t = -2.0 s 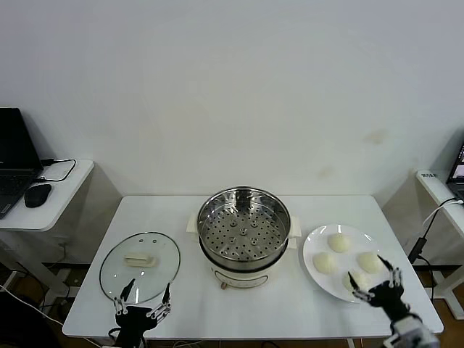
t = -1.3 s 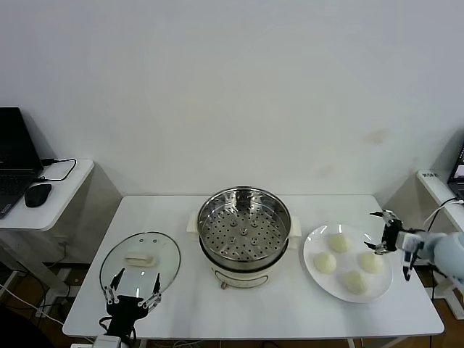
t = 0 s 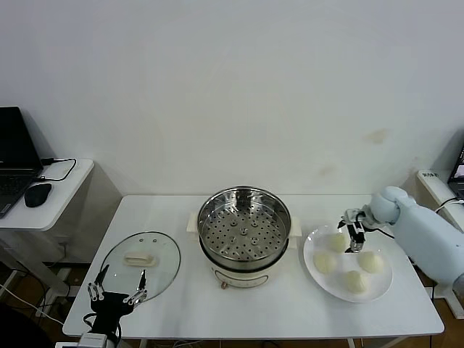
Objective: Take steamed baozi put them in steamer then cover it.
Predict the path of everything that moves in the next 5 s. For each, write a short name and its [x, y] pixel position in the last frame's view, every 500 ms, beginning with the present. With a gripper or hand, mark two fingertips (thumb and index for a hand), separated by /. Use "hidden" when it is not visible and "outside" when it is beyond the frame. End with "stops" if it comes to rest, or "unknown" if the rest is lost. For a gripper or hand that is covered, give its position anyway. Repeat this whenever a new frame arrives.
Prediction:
white baozi: [339, 243] [339, 243] [339, 243] [346, 229] [304, 208] [263, 187] [248, 206] [243, 210] stops
left gripper: [109, 264]/[144, 270] [107, 262]/[143, 267] [107, 262]/[143, 266] [104, 259]/[141, 263] [102, 256]/[139, 260] [100, 254]/[137, 257] [98, 254]/[136, 257] [99, 254]/[136, 257] [99, 252]/[137, 254] [101, 247]/[139, 251] [101, 245]/[139, 250]
right gripper: [346, 252]/[338, 228] [344, 252]/[336, 231] [342, 252]/[337, 233] [349, 239]/[343, 220] [310, 217]/[300, 199] [270, 195]/[257, 177] [257, 210]/[241, 194] [253, 212]/[235, 199] [254, 211]/[229, 193] [292, 211]/[271, 187] [314, 223]/[297, 196]

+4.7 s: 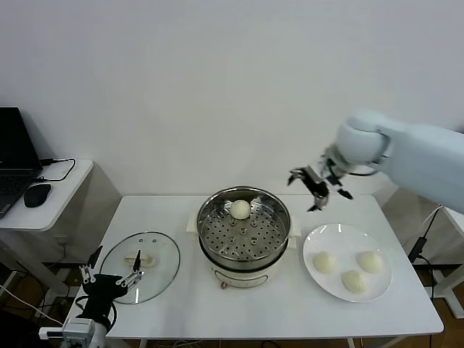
white baozi: [325, 262] [325, 262] [325, 262] [325, 262] [325, 261] [325, 259] [328, 236] [301, 207] [247, 204] [223, 217] [217, 225]
left gripper: [102, 245]/[140, 249] [101, 246]/[138, 250] [99, 246]/[137, 250] [98, 247]/[136, 251] [97, 247]/[135, 251] [97, 247]/[134, 250] [98, 244]/[136, 247] [96, 241]/[135, 244] [88, 241]/[128, 243] stops
right gripper: [307, 211]/[288, 184] [318, 231]/[303, 204] [329, 252]/[317, 224] [340, 272]/[332, 244] [334, 270]/[327, 246] [328, 268]/[323, 248] [330, 247]/[325, 227] [303, 219]/[298, 196] [250, 215]/[245, 192] [226, 230]/[220, 206] [226, 233]/[219, 206]

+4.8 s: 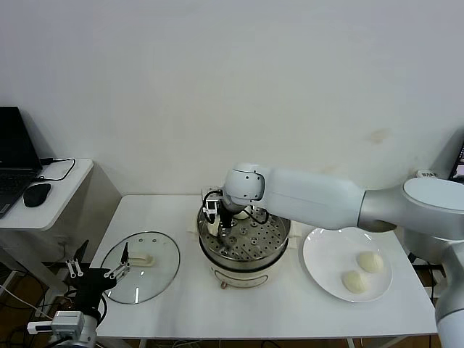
white baozi: [355, 281] [355, 281] [355, 281] [355, 281] [355, 281] [356, 280] [358, 278] [336, 262] [299, 235] [262, 208] [244, 233]
left gripper: [88, 239]/[127, 242] [92, 236]/[130, 240] [99, 236]/[137, 240] [100, 240]/[138, 244] [97, 243]/[136, 246] [96, 244]/[134, 247] [96, 243]/[135, 246] [94, 242]/[134, 245] [92, 241]/[131, 244] [89, 240]/[129, 243] [84, 241]/[124, 242]
right gripper: [220, 239]/[213, 214] [236, 225]/[228, 195] [318, 237]/[304, 207] [359, 273]/[345, 242] [371, 291]/[358, 261] [365, 292]/[355, 265] [361, 290]/[353, 267] [339, 272]/[330, 252] [305, 244]/[294, 225] [271, 217]/[257, 197] [256, 237]/[235, 223]

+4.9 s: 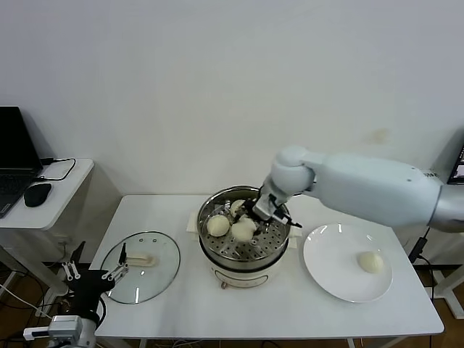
white baozi: [244, 230] [244, 245] stops
white baozi: [370, 262] [370, 262] [370, 262] [370, 262] [370, 262] [370, 262] [370, 262] [372, 261] [370, 252] [344, 221] [302, 207]
left gripper: [84, 241]/[125, 242] [83, 242]/[123, 243] [80, 237]/[122, 239] [87, 233]/[127, 237] [94, 234]/[133, 238] [93, 238]/[132, 241] [93, 238]/[131, 242] [93, 239]/[131, 242] [93, 238]/[132, 241] [95, 234]/[133, 238] [94, 232]/[133, 235]
right gripper: [255, 235]/[235, 220] [257, 246]/[233, 233] [261, 236]/[234, 215] [307, 223]/[291, 195] [363, 244]/[352, 215] [379, 268]/[370, 240] [373, 272]/[366, 246] [372, 273]/[367, 250] [370, 264]/[365, 243] [343, 232]/[340, 210] [302, 219]/[299, 196]

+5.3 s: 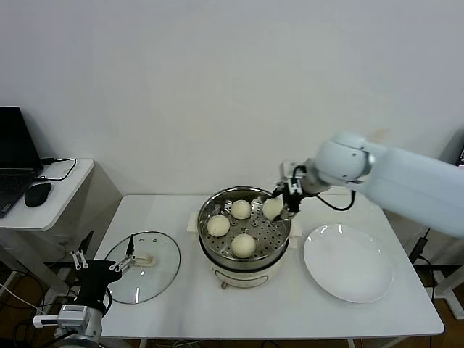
white baozi: [273, 209] [266, 217] [265, 222] stops
left gripper: [93, 231]/[133, 233] [90, 231]/[130, 234] [90, 230]/[129, 233] [89, 229]/[128, 232] [93, 230]/[132, 233] [99, 233]/[136, 236] [100, 236]/[135, 242] [113, 242]/[134, 253] [126, 248]/[132, 263] [134, 242]/[134, 262] [137, 237]/[136, 255]
right gripper: [273, 220]/[271, 197] [267, 228]/[264, 205] [265, 234]/[262, 209] [263, 231]/[260, 202] [257, 216]/[262, 188] [260, 203]/[279, 176] [308, 213]/[339, 201] [352, 234]/[388, 230] [396, 255]/[437, 260] [409, 266]/[451, 271] [409, 271]/[450, 275]
human hand: outside outside outside outside outside [7, 206]/[17, 204] [39, 199]/[53, 198] stops

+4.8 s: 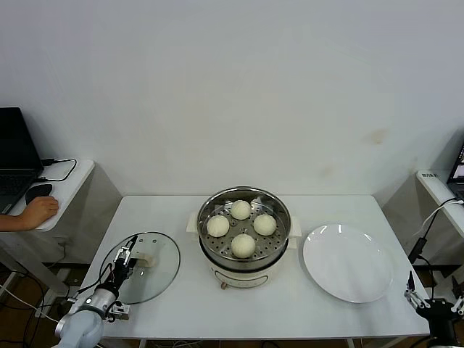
glass lid with cream handle: [140, 268] [139, 265] [131, 262] [116, 251] [152, 235] [189, 220] [225, 215] [241, 223] stops
left gripper: [137, 236]/[136, 259] [138, 239]/[138, 248] [130, 238]/[130, 246] [109, 225]/[109, 233] [147, 207]/[147, 214] [185, 189]/[184, 196] [220, 183]/[220, 191] [238, 191]/[237, 200] [241, 193]/[240, 202] [241, 195]/[241, 203] [240, 192]/[240, 206]
right gripper: [410, 270]/[452, 275] [405, 273]/[446, 276] [401, 273]/[442, 275] [389, 273]/[431, 273] [374, 269]/[414, 268] [360, 267]/[397, 264] [355, 270]/[390, 267] [355, 273]/[389, 269] [354, 274]/[388, 271] stops

